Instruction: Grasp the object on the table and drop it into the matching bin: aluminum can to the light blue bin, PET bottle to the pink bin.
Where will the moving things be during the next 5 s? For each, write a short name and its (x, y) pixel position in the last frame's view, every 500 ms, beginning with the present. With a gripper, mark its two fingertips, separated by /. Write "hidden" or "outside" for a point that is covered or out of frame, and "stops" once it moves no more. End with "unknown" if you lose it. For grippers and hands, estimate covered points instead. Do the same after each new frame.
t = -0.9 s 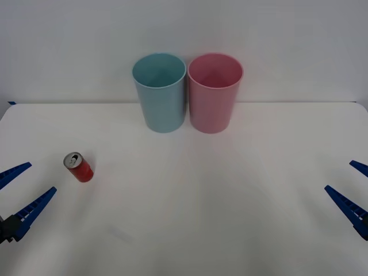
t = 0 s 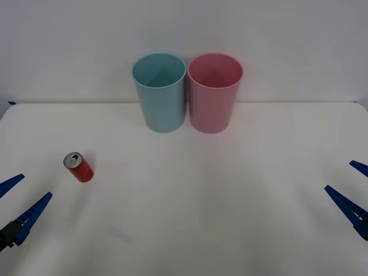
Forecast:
red aluminum can: (78, 167) (78, 167) (78, 167) (78, 167) (78, 167) (78, 167) (79, 166) (79, 166) (78, 163) (76, 157) (71, 134)
robot's left gripper: (47, 194)/(21, 177) (37, 206)/(6, 193) (53, 200)/(20, 191) (69, 190)/(38, 182) (80, 181)/(49, 174) (91, 172)/(62, 165) (96, 164)/(67, 158) (93, 162)/(76, 158) (85, 160)/(83, 160) (83, 151)/(81, 150) (78, 127)/(76, 126)

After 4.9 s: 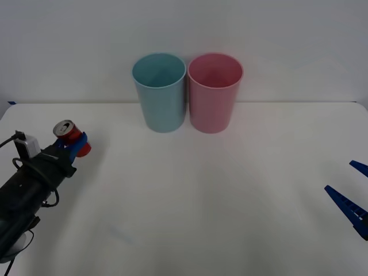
red aluminum can: (72, 138) (68, 109) (75, 75) (100, 53) (124, 48) (138, 61) (153, 74) hidden hidden hidden hidden
robot's left gripper: (79, 130)/(77, 130) (77, 100)/(75, 100) (84, 65)/(82, 65) (112, 45)/(110, 44) (141, 32)/(139, 31) (156, 30)/(154, 29) (164, 32)/(150, 27) (167, 37)/(140, 30) (141, 53)/(114, 44) (105, 78)/(78, 67) (61, 113)/(34, 95)

